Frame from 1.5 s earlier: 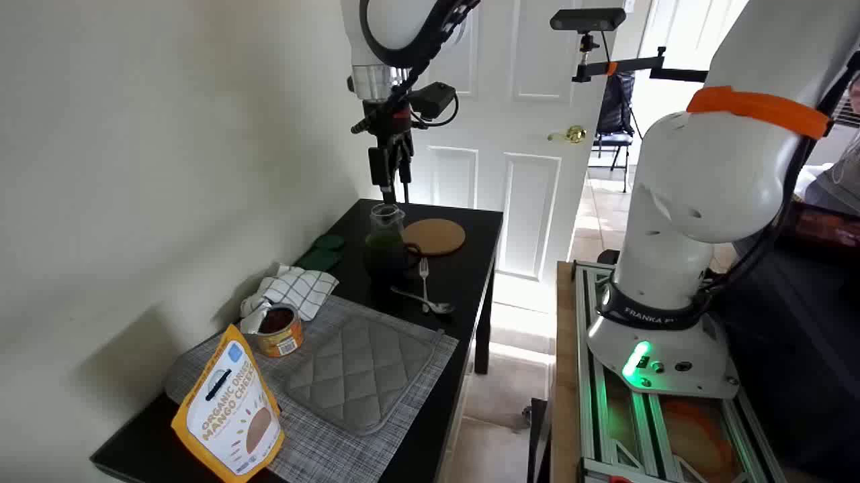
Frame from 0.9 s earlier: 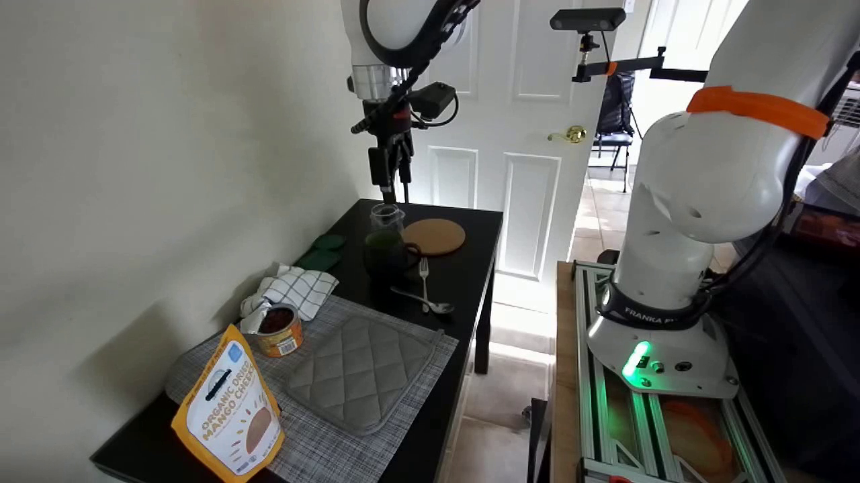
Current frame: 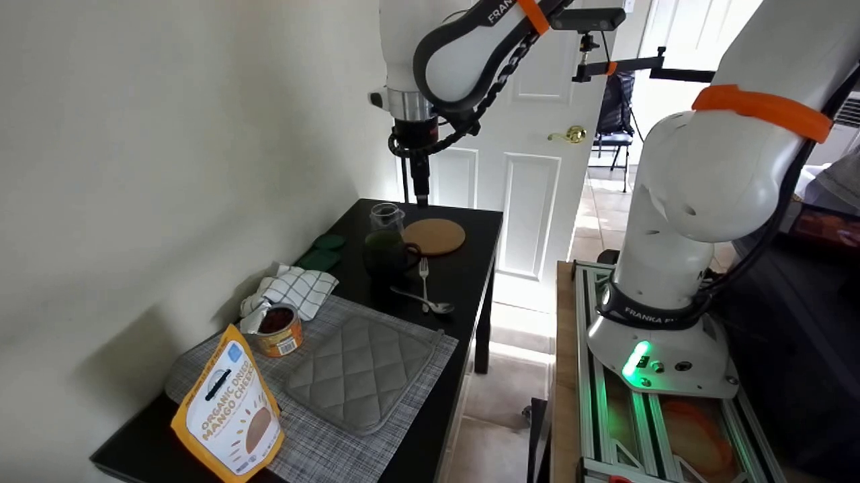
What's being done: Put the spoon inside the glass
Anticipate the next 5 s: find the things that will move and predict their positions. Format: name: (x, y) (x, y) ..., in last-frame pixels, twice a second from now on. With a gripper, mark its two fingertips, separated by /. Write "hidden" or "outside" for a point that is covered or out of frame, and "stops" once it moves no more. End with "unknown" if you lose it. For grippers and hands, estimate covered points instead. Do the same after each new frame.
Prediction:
gripper: (420, 181)/(423, 206) (422, 185)/(426, 209) (414, 228)/(416, 249) (413, 238)/(408, 258) (406, 270)/(385, 283) (427, 298)/(395, 308) (428, 299)/(395, 310) (423, 295)/(390, 305) (429, 284)/(400, 297) stops

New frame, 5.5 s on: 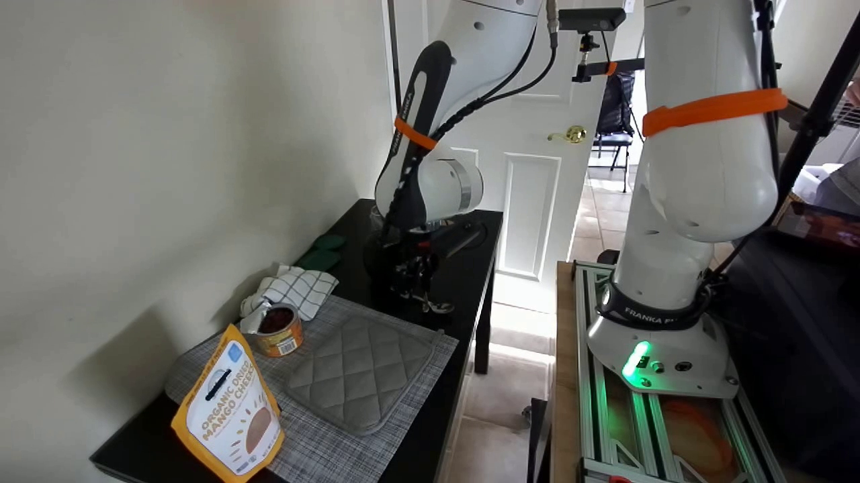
metal spoon: (426, 301) (426, 301) (426, 301) (424, 302) (417, 305) (403, 293) (363, 236) (344, 164) (352, 145) (379, 167) (383, 157)
gripper: (424, 291)/(408, 305) (417, 295)/(399, 311) (417, 294)/(399, 309) (411, 300)/(403, 306) (407, 301)/(405, 303) (394, 298)/(391, 300) (350, 239)/(347, 239) (335, 152)/(332, 151) (340, 129)/(337, 130) (375, 149)/(372, 149) (380, 163)/(377, 162)

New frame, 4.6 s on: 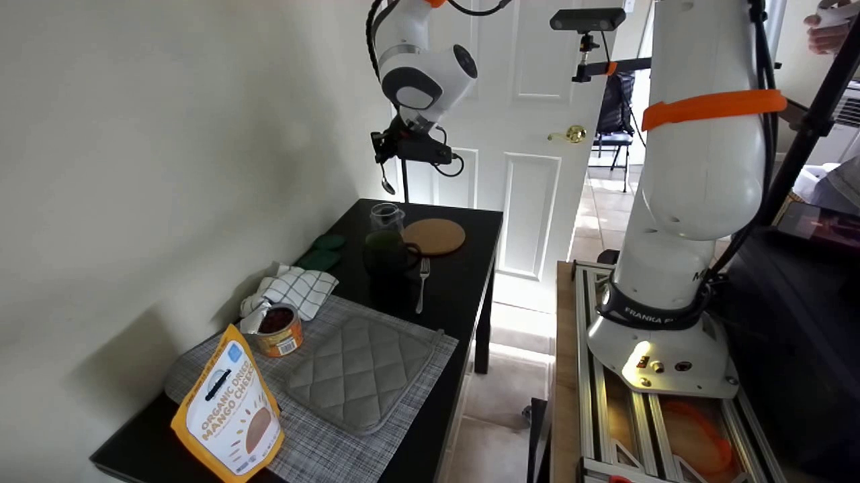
metal spoon: (384, 172) (383, 153) (381, 138) (380, 146) (378, 169) (369, 189) (365, 186) (363, 186) (361, 186) hidden hidden
gripper: (379, 161)/(376, 161) (378, 153)/(375, 152) (378, 121)/(375, 121) (375, 136)/(372, 136) (373, 161)/(371, 162) (361, 189)/(359, 190) (359, 170)/(357, 171) (360, 168)/(357, 169) (354, 177)/(351, 177) (361, 175)/(358, 176) (366, 178)/(363, 179)

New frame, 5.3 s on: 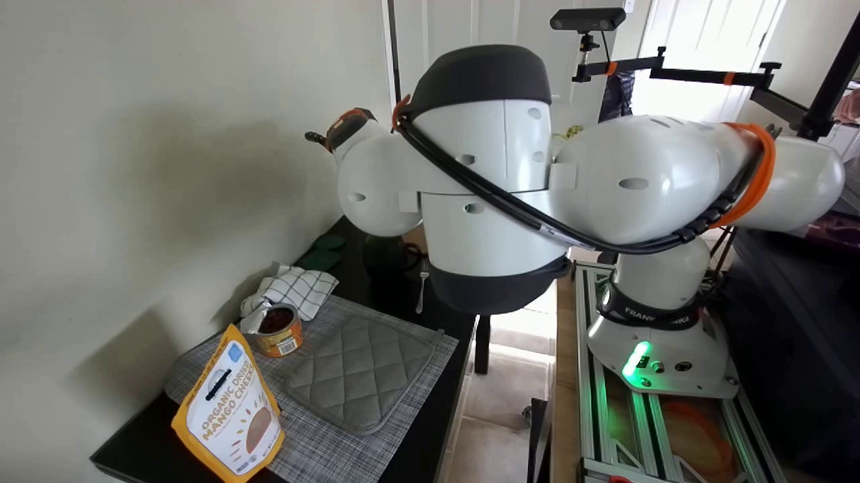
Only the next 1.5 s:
gripper: (369, 185)/(367, 187) (375, 203)/(373, 204) (384, 202)/(374, 208) (400, 184)/(373, 193)

